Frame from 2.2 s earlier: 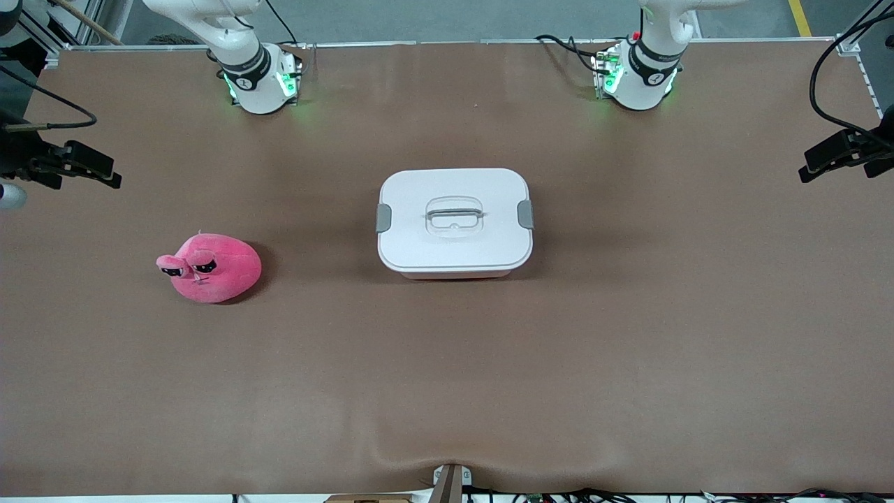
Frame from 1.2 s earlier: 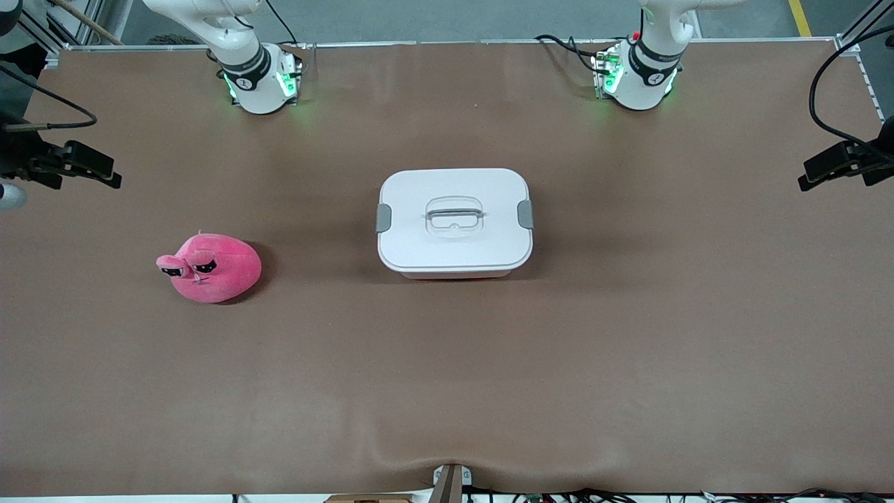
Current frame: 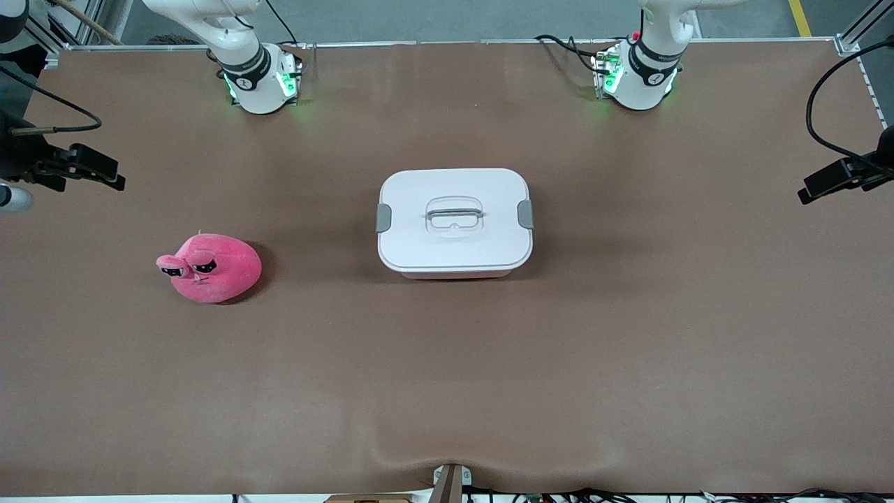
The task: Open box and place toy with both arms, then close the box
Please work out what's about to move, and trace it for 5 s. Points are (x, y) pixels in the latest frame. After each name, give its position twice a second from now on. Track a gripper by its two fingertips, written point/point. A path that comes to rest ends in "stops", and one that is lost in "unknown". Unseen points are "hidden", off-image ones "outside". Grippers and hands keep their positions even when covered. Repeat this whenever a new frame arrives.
robot's left gripper: (804, 199)/(860, 187) (775, 212)/(824, 193) (740, 222)/(781, 198) (718, 230)/(756, 203) (695, 236)/(730, 205) (657, 243)/(687, 207) (629, 248)/(654, 208) (610, 249)/(634, 208) (568, 259)/(588, 218) (522, 255)/(535, 212) (496, 243)/(505, 200)
robot's right gripper: (66, 186)/(121, 185) (69, 186)/(124, 185) (69, 186)/(124, 185) (71, 188)/(126, 187) (73, 191)/(127, 190) (73, 194)/(128, 192) (79, 200)/(133, 198) (102, 225)/(152, 223) (134, 243)/(181, 241) (157, 257)/(202, 255) (167, 267)/(213, 260)

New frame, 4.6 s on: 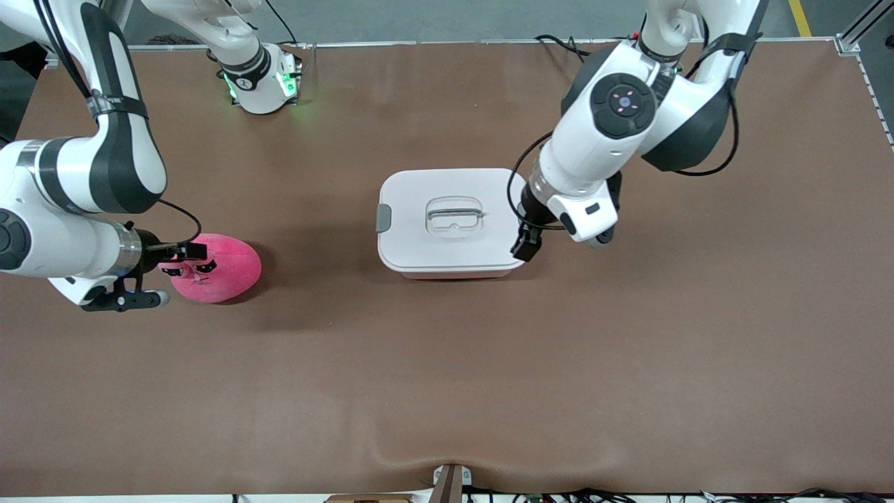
white box lid with handle: (455, 219) (455, 219) (455, 219) (455, 219) (455, 219) (455, 219) (455, 219) (455, 218) (458, 214) (480, 221) (526, 241)
pink plush toy: (212, 268) (212, 268) (212, 268) (214, 268) (215, 267) (215, 267) (220, 279) (220, 280) (232, 271) (259, 253) (294, 235)
robot's left gripper: (515, 251)/(524, 208) (497, 244)/(505, 201) (479, 234)/(482, 192) (464, 231)/(465, 191) (455, 234)/(453, 196) (450, 227)/(449, 194) (451, 215)/(452, 210) (453, 215)/(454, 212) (455, 210)/(455, 207) (475, 215)/(475, 212) (522, 235)/(521, 232)
robot's right gripper: (158, 258)/(202, 255) (174, 268)/(220, 259) (177, 267)/(222, 259) (185, 264)/(229, 254) (191, 257)/(226, 249) (202, 254)/(212, 252) (197, 266)/(204, 264) (194, 272)/(201, 268) (209, 252)/(214, 246) (231, 240)/(233, 233) (285, 209)/(284, 203)

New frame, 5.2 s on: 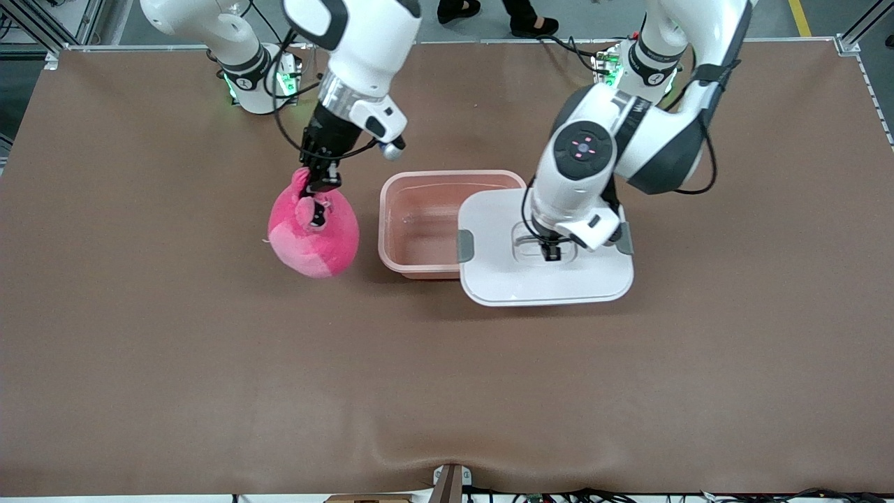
white box lid with handle: (546, 247) (601, 264) (634, 271) (637, 274) (640, 275) (638, 275) (611, 266) (566, 249) (528, 234) (499, 229) (477, 230)
pink plush toy: (313, 229) (357, 209) (380, 203) (400, 211) (447, 228) (453, 228) (453, 228) (453, 228) (453, 228) hidden hidden
robot's left gripper: (544, 243)/(544, 240) (600, 261)/(600, 258) (636, 269)/(636, 266) (640, 272)/(640, 269) (641, 272)/(641, 269) (640, 272)/(640, 268) (612, 263)/(612, 260) (569, 247)/(568, 243) (528, 229)/(528, 226) (499, 223)/(499, 220) (473, 223)/(473, 220)
robot's right gripper: (305, 198)/(303, 192) (359, 184)/(357, 178) (393, 178)/(390, 172) (407, 188)/(403, 177) (428, 191)/(414, 161) (402, 205)/(402, 174) (310, 253)/(336, 216) (192, 271)/(238, 239) (122, 244)/(179, 232) (103, 219)/(157, 216) (89, 201)/(143, 201)

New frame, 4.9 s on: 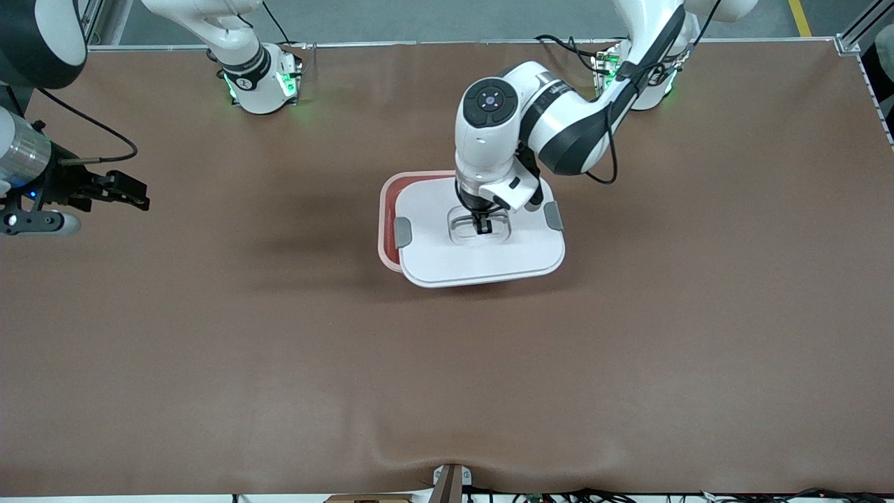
white box lid with handle: (479, 231) (468, 225) (470, 229) (462, 226) (456, 221) stops
robot's left gripper: (477, 223)/(477, 221) (465, 217)/(465, 215) (468, 222)/(467, 219) (459, 220)/(459, 217) (453, 214)/(453, 211) (451, 217)/(451, 214) (451, 215)/(451, 213) (451, 220)/(451, 210) (461, 241)/(457, 204) (504, 251)/(500, 209) (579, 257)/(580, 210)
robot's right gripper: (91, 206)/(145, 205) (69, 185)/(126, 185) (72, 185)/(126, 184) (61, 180)/(116, 180) (61, 178)/(116, 178) (50, 177)/(105, 179) (36, 175)/(92, 179) stops

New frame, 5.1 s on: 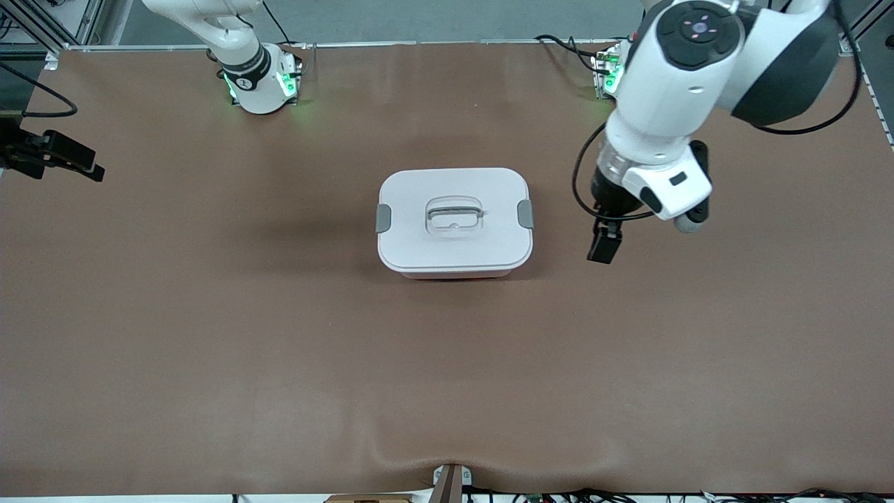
robot's left gripper: (594, 259)/(600, 212) (636, 264)/(664, 223) (668, 262)/(713, 235) (689, 254)/(745, 242) (708, 211)/(766, 203) (727, 207)/(784, 202) (748, 207)/(804, 201) (754, 196)/(810, 189) (770, 185)/(826, 177) (776, 173)/(835, 164) (795, 170)/(856, 166)

